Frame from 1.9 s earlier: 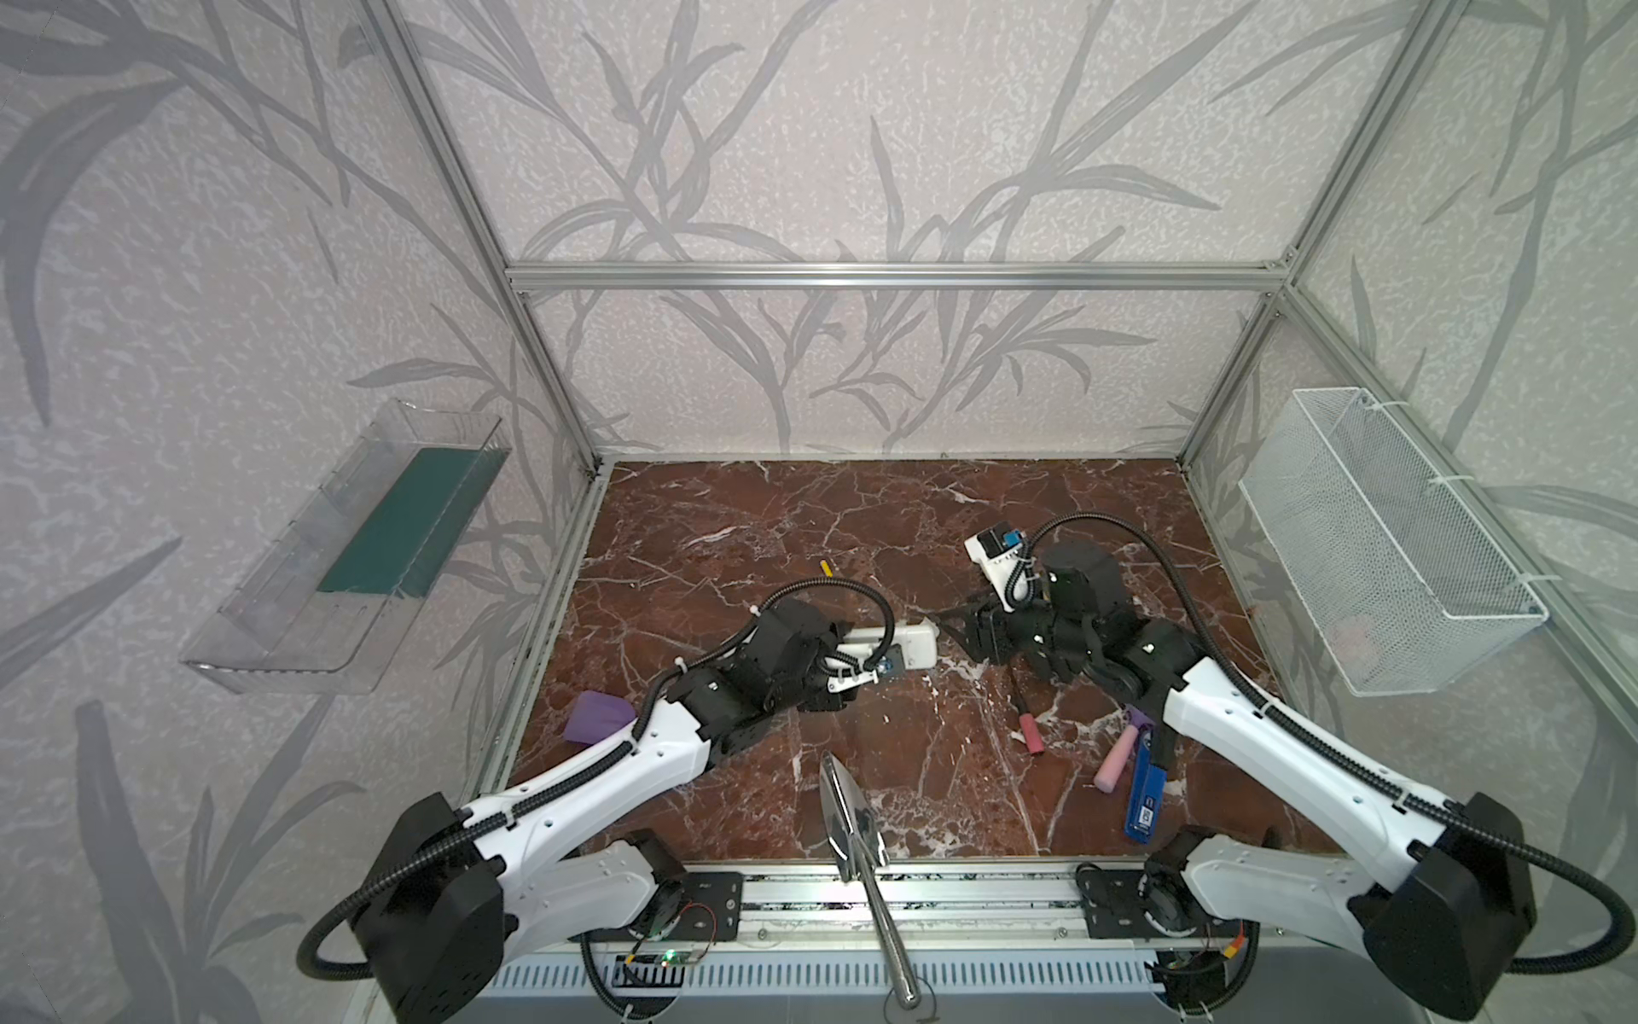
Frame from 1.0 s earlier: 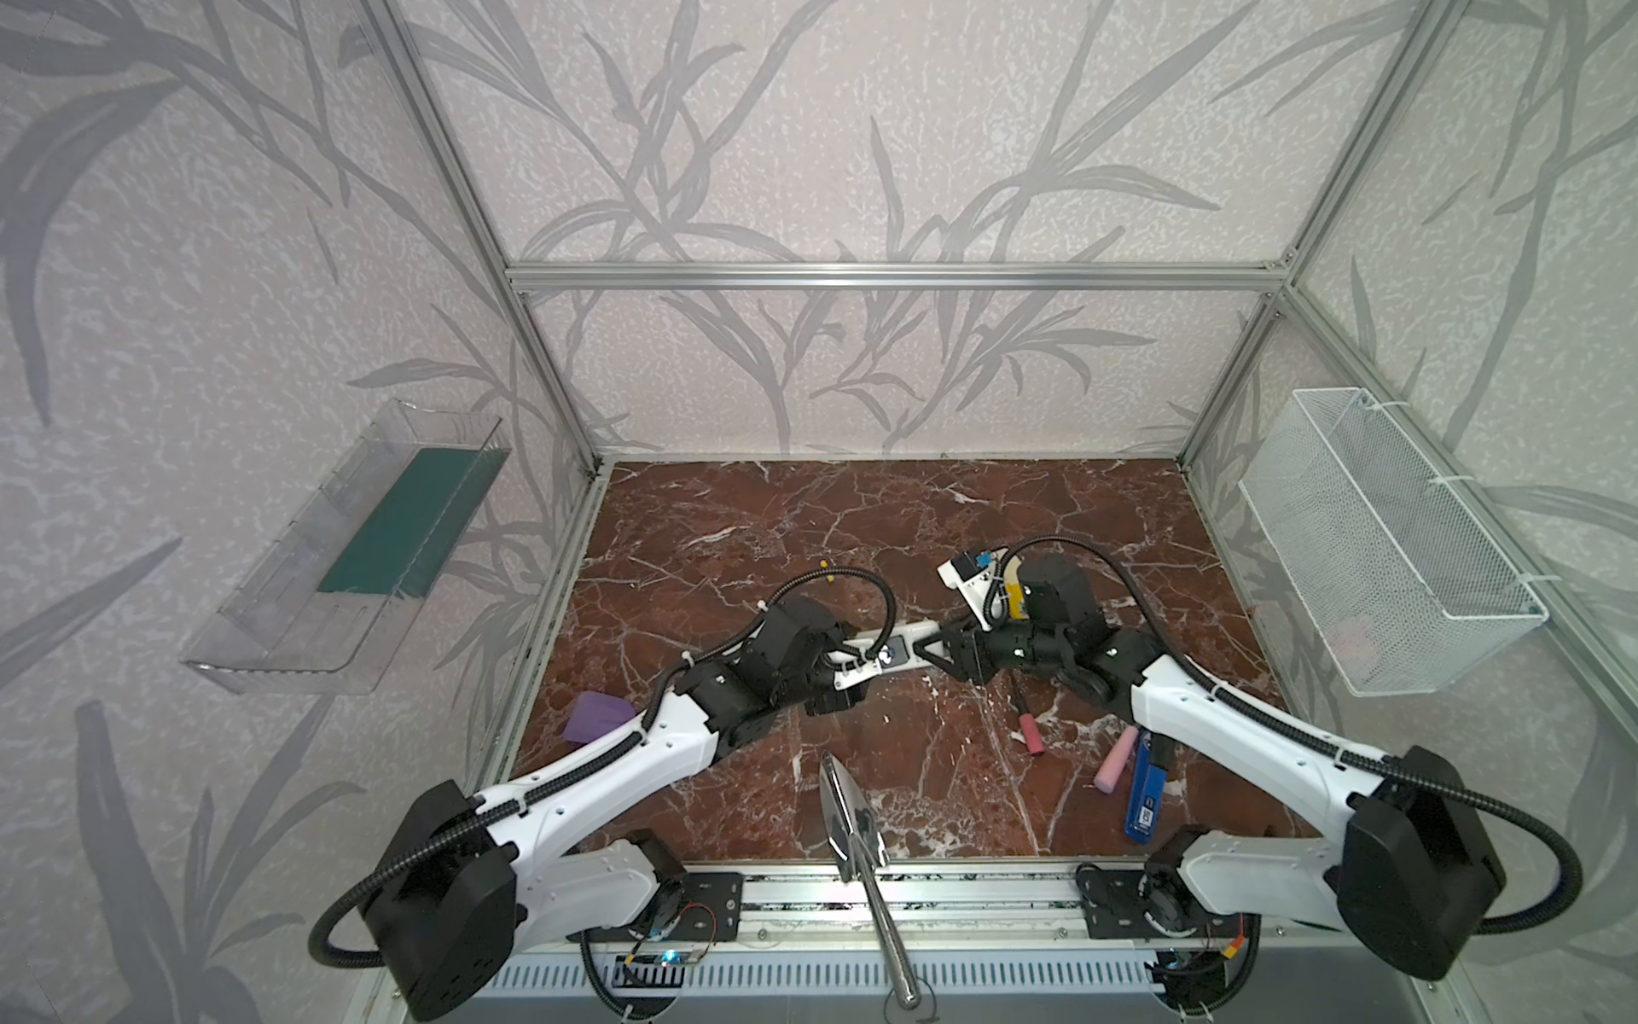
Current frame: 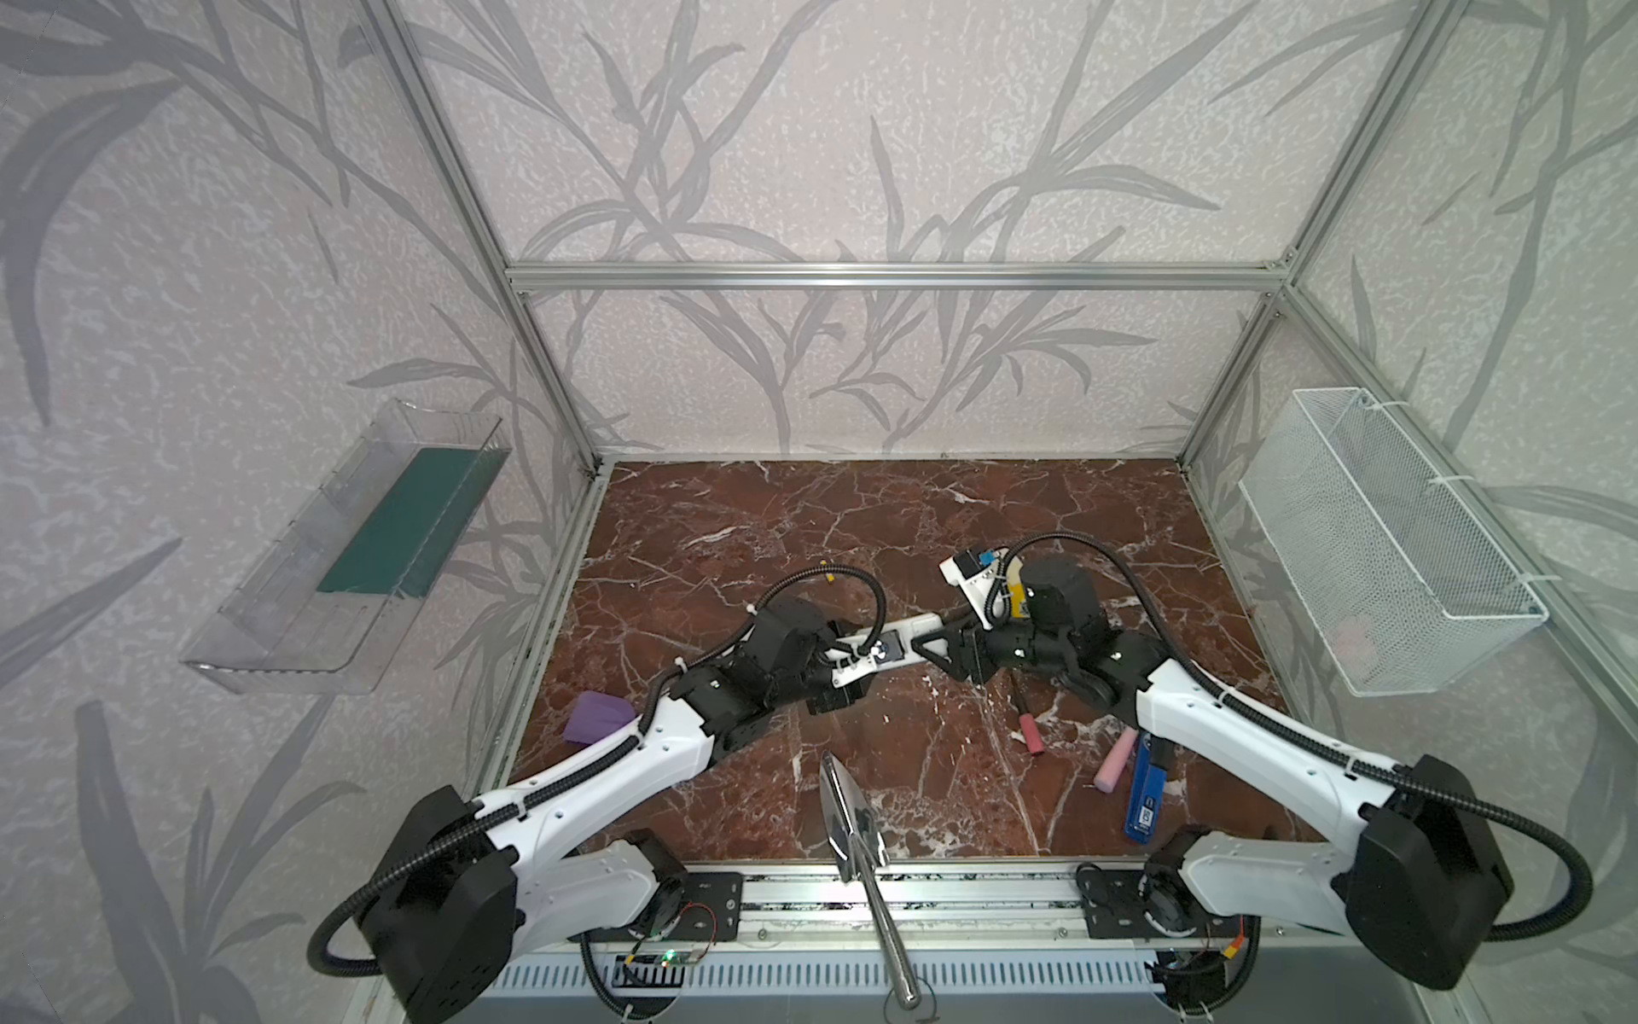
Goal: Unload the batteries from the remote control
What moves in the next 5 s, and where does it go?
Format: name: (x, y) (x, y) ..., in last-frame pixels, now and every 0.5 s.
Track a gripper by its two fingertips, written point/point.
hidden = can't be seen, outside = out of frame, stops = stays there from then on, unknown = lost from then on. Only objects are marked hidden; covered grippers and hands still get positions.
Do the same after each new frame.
white remote control: (893, 645) (892, 648) (891, 650) (889, 650) (886, 648) (882, 645) (876, 643) (866, 645) (872, 671) (882, 687) (888, 696)
robot's left gripper: (863, 632)/(874, 670) (860, 637)/(871, 675) (859, 637)/(871, 675) (858, 637)/(871, 675) (856, 640)/(870, 677) (859, 636)/(873, 672) (844, 632)/(859, 667) (837, 636)/(851, 671) (847, 659)/(858, 695) (860, 680)/(867, 717) (868, 680)/(873, 718)
robot's right gripper: (913, 644)/(931, 630) (917, 639)/(937, 623) (921, 639)/(936, 627) (924, 636)/(933, 629) (928, 633)/(931, 632) (923, 634)/(925, 633) (925, 630)/(926, 629) (943, 615)/(945, 614) (946, 609)/(948, 609) (940, 605)/(942, 604) (930, 616)/(952, 609)

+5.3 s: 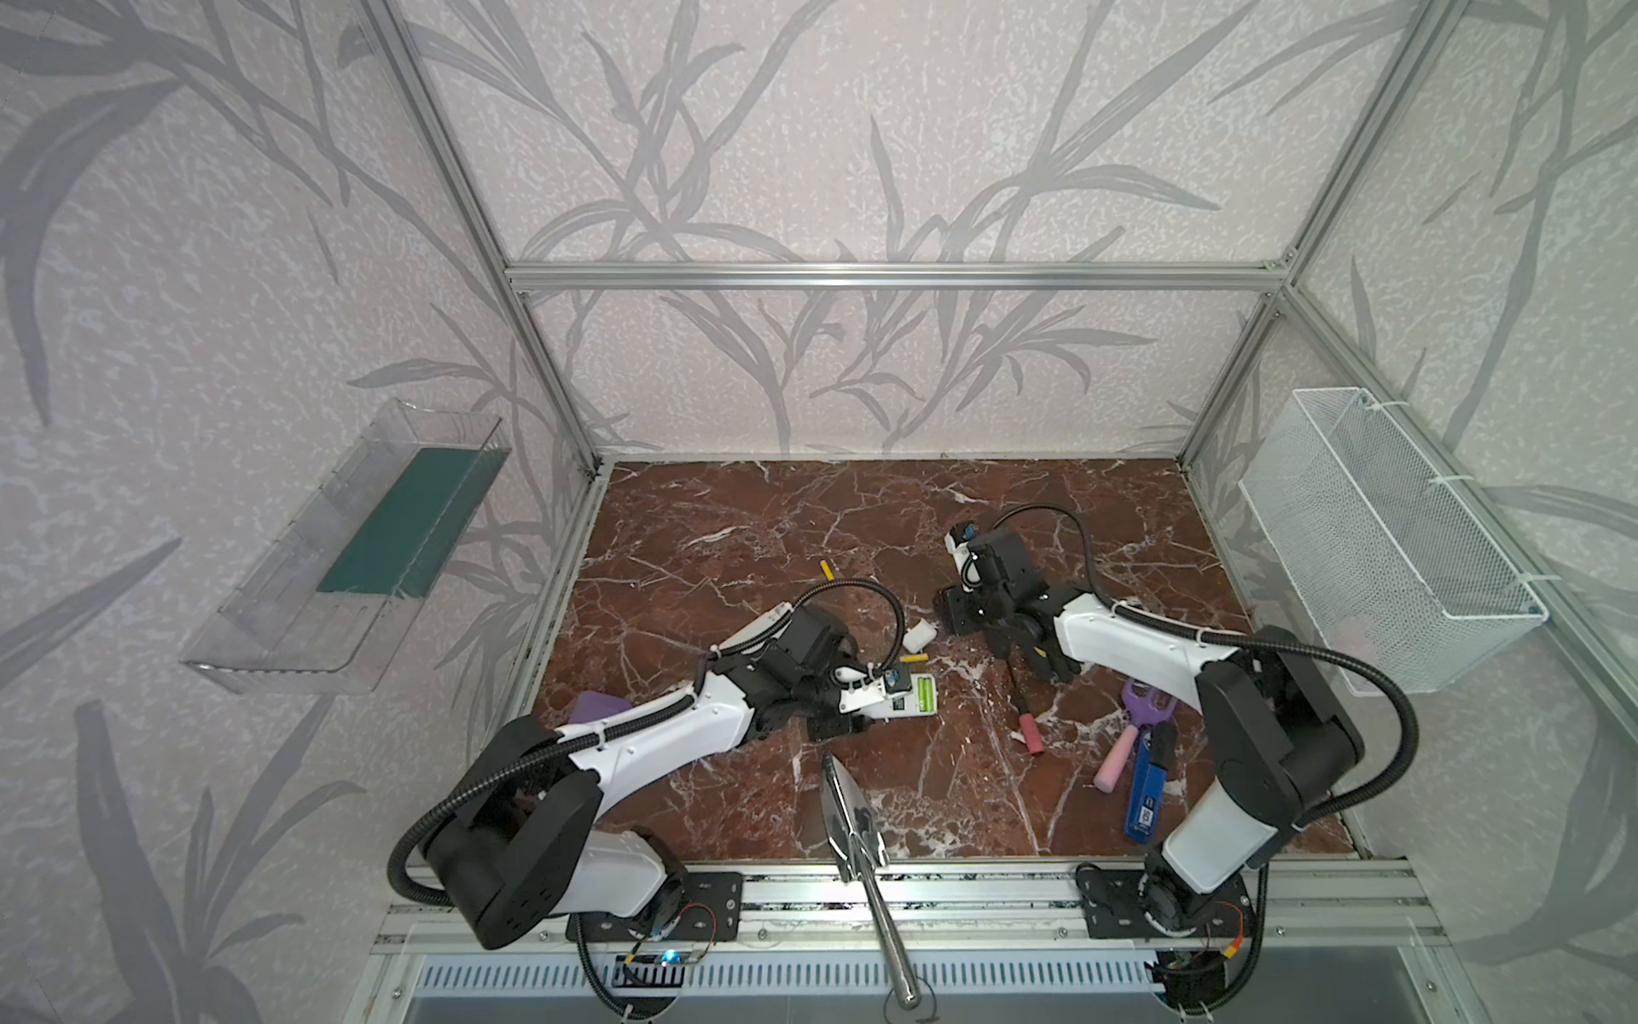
robot's left gripper: (868, 684)/(873, 721) (874, 687)/(877, 724) (875, 690)/(874, 726) (871, 699)/(870, 735) (868, 696)/(867, 730) (862, 694)/(862, 728) (860, 690)/(860, 728) (860, 688)/(860, 727) (852, 660)/(857, 700) (847, 654)/(853, 695) (837, 646)/(846, 687)
robot's right gripper: (935, 603)/(970, 594) (970, 622)/(1008, 611) (952, 668)/(983, 650) (949, 681)/(981, 664) (958, 679)/(992, 663) (960, 682)/(993, 666) (947, 702)/(978, 688) (931, 701)/(954, 692) (916, 700)/(936, 691) (900, 684)/(923, 671) (898, 675)/(923, 661)

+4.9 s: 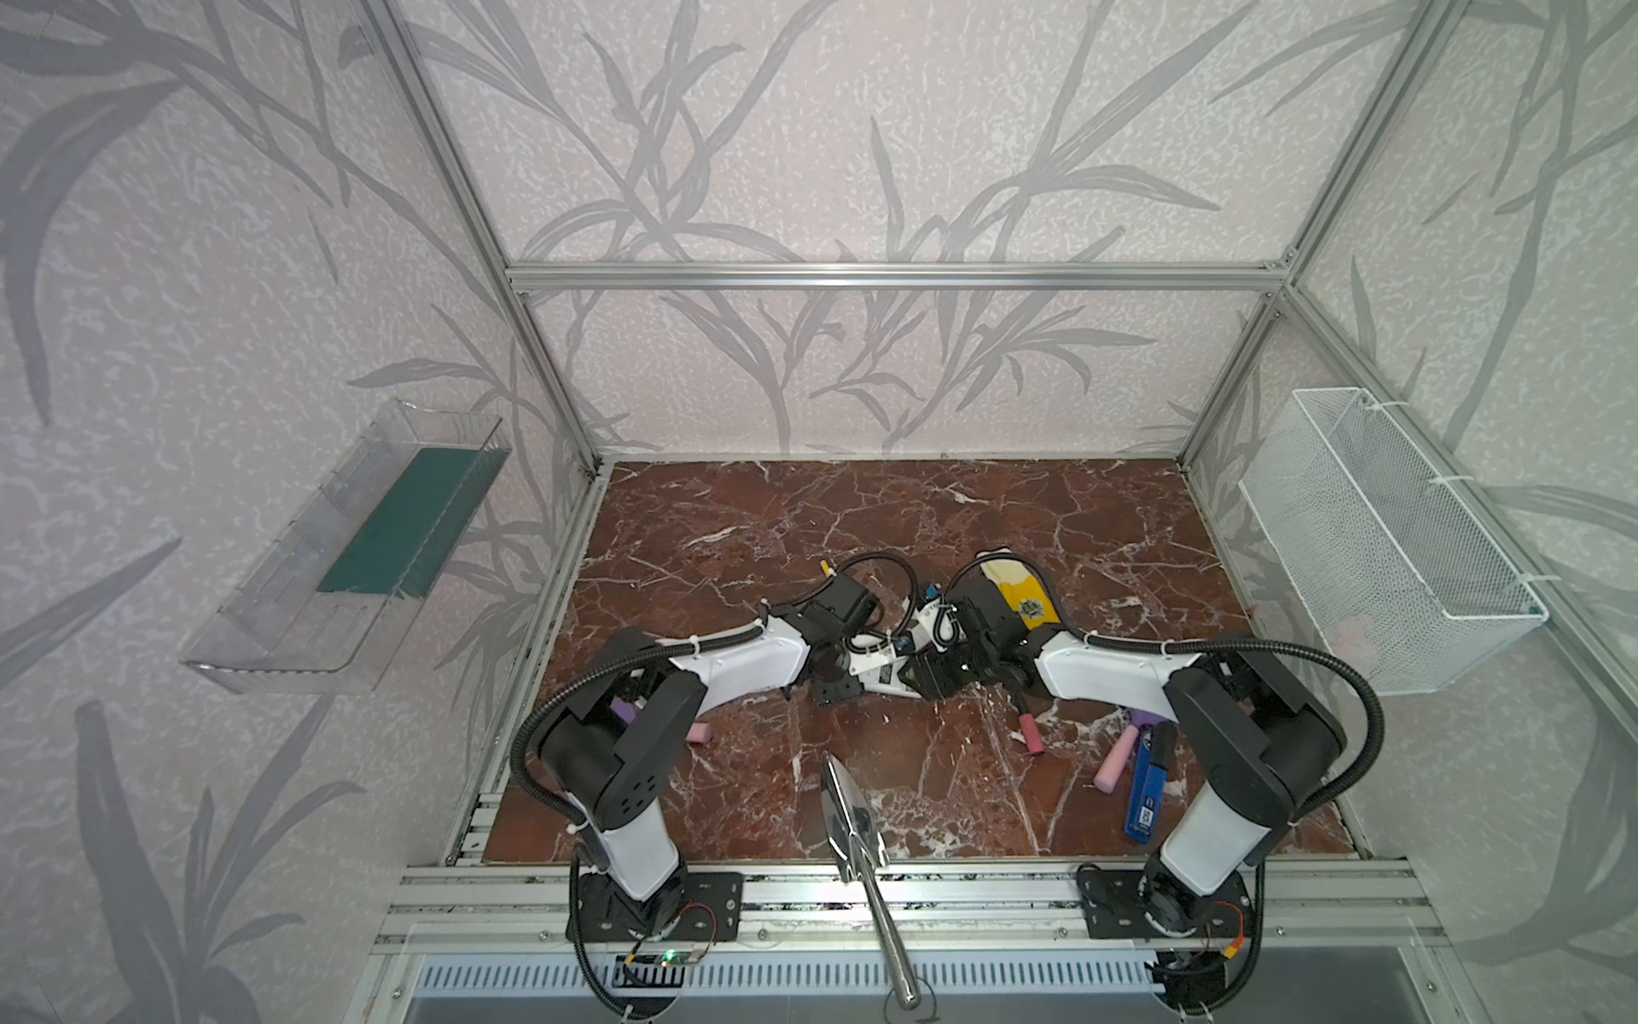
red-handled screwdriver: (1024, 714) (1024, 714) (1024, 714) (1024, 714) (1024, 714) (1024, 714) (1024, 714) (1024, 714) (1021, 711) (993, 703) (961, 700)
robot's left gripper: (839, 649)/(848, 690) (828, 636)/(840, 677) (824, 618)/(847, 675) (797, 571)/(838, 621) (761, 551)/(823, 578) (766, 557)/(832, 580) (779, 570)/(844, 592) (801, 576)/(864, 598) (810, 583)/(871, 611) (814, 593)/(859, 646) (866, 625)/(875, 688)
robot's right gripper: (900, 675)/(924, 661) (897, 680)/(920, 666) (895, 712)/(918, 696) (883, 731)/(905, 714) (858, 718)/(880, 701) (902, 675)/(926, 660) (1015, 722)/(1035, 719) (1026, 729)/(1043, 728) (1020, 730)/(1034, 729) (993, 729)/(1005, 725) (963, 719)/(972, 712)

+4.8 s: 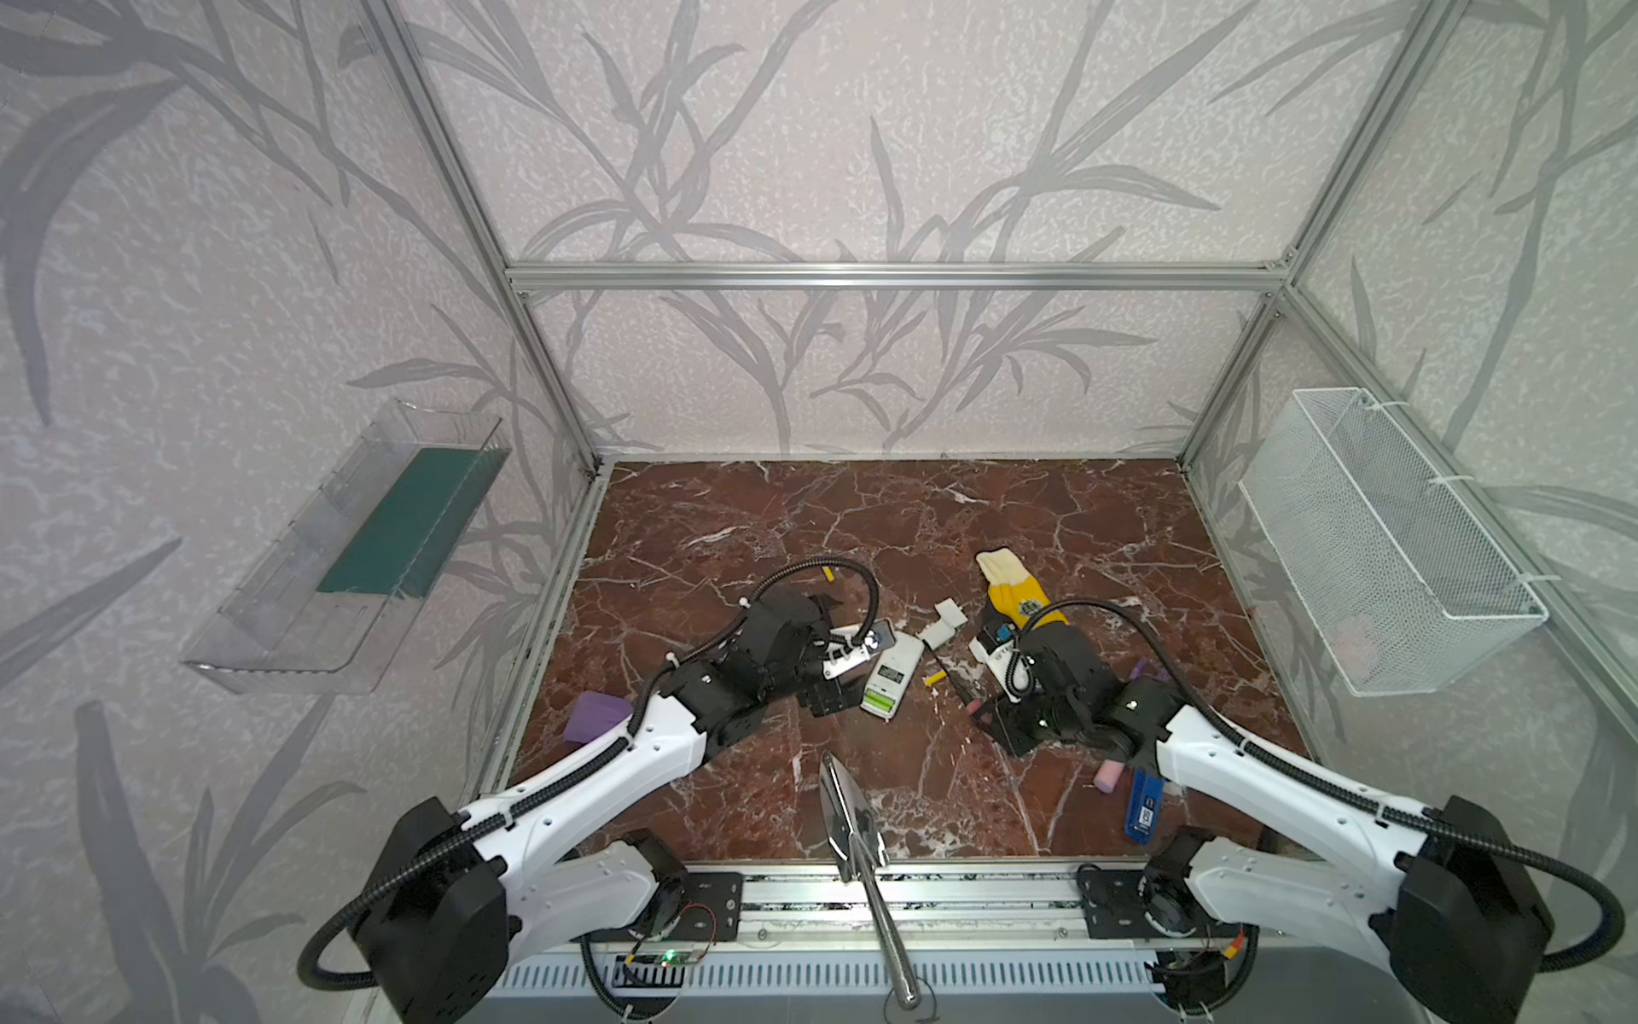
red-handled screwdriver: (967, 696) (951, 704) (941, 712) (940, 717) (941, 716) (938, 711) (931, 707) stops
robot's left gripper: (842, 607)/(865, 674) (894, 643)/(892, 689) (906, 661)/(900, 690) (909, 667)/(906, 678) (898, 679)/(897, 682) (887, 672)/(886, 674) (873, 687)/(872, 689) (874, 684)/(873, 686) (873, 689)/(872, 692) (873, 684)/(871, 694) (818, 609)/(834, 676)
robot's right gripper: (973, 721)/(983, 714) (959, 726)/(967, 718) (955, 734)/(963, 725) (952, 734)/(959, 726) (950, 730)/(957, 721) (951, 718)/(968, 689) (947, 719)/(959, 682) (934, 737)/(942, 701) (933, 725)/(939, 699) (934, 720)/(937, 705) (947, 719)/(952, 704)

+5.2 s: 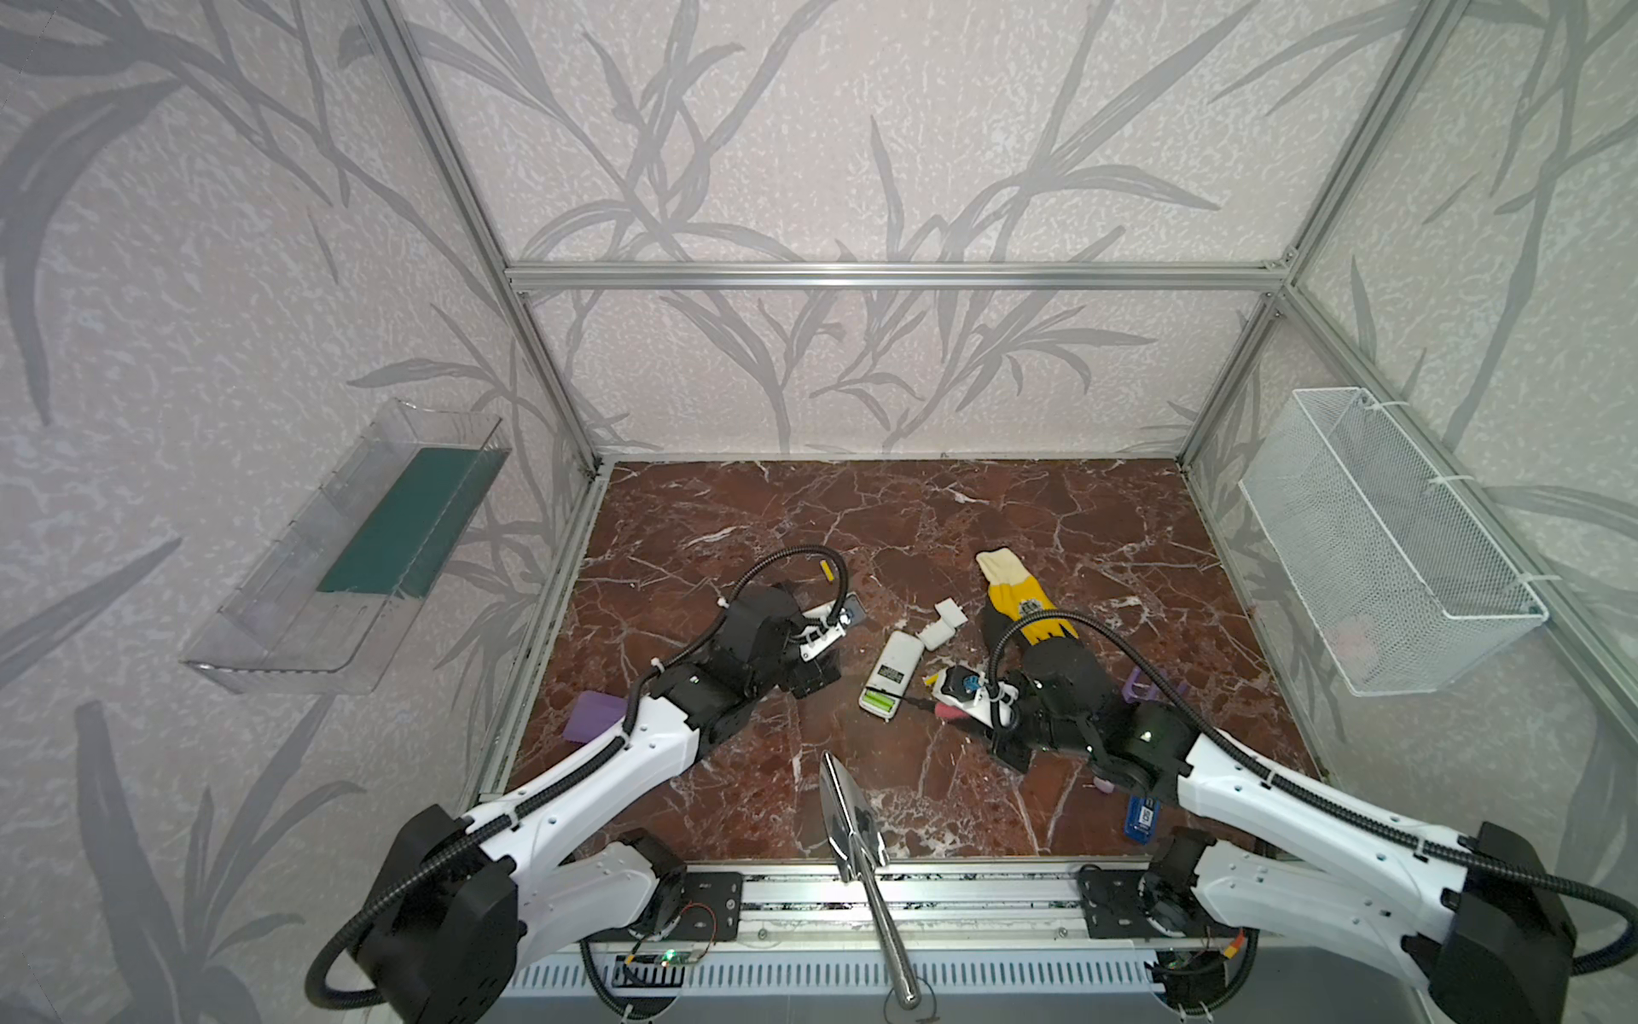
robot's left gripper: (798, 587)/(833, 647) (842, 573)/(881, 617) (876, 606)/(918, 648) (873, 638)/(915, 671) (883, 642)/(922, 668) (893, 652)/(919, 669) stops

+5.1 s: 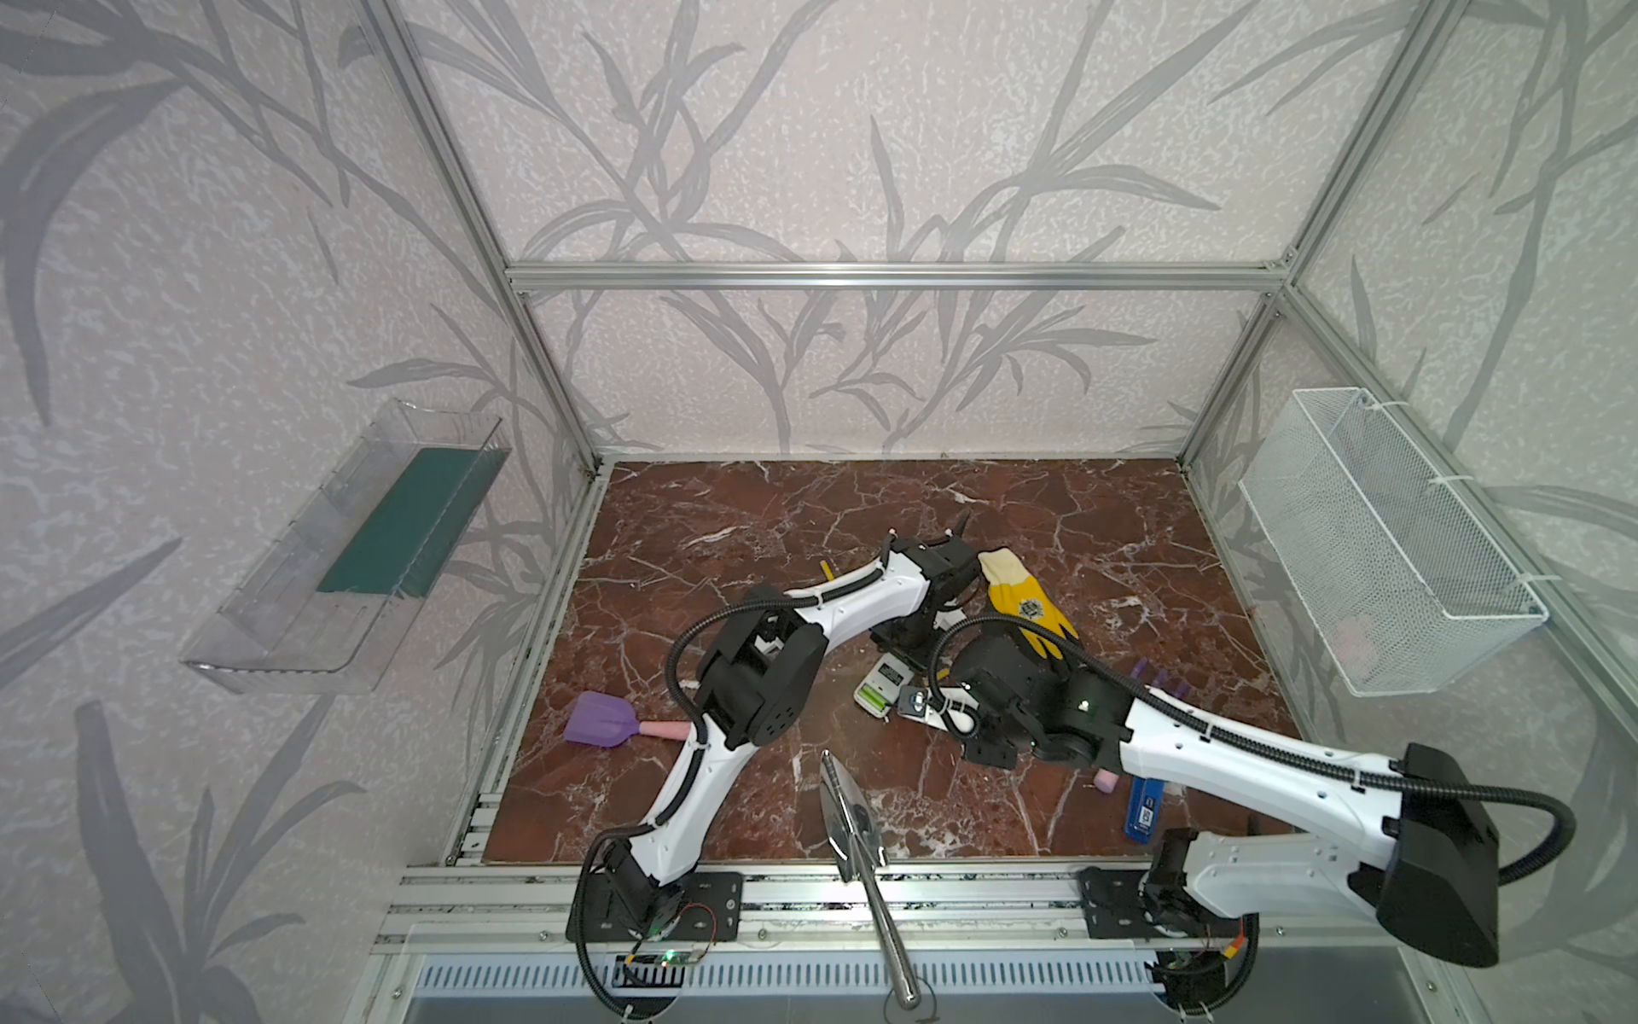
robot's left gripper: (893, 651)/(918, 670) (892, 651)/(918, 670) (894, 652)/(919, 672) (892, 652)/(916, 672) (892, 652)/(916, 672) (892, 652)/(916, 672) (892, 652)/(916, 672) (892, 653)/(916, 672) (891, 653)/(916, 671) (894, 650)/(944, 684) (880, 604)/(933, 630)
robot's right gripper: (953, 725)/(955, 709) (956, 727)/(958, 711) (953, 727)/(954, 711) (954, 745)/(957, 730) (951, 747)/(955, 732) (949, 757)/(955, 744) (945, 763)/(952, 750) (944, 764)/(951, 751) (940, 746)/(947, 732) (936, 737)/(942, 723) (958, 704)/(967, 691)

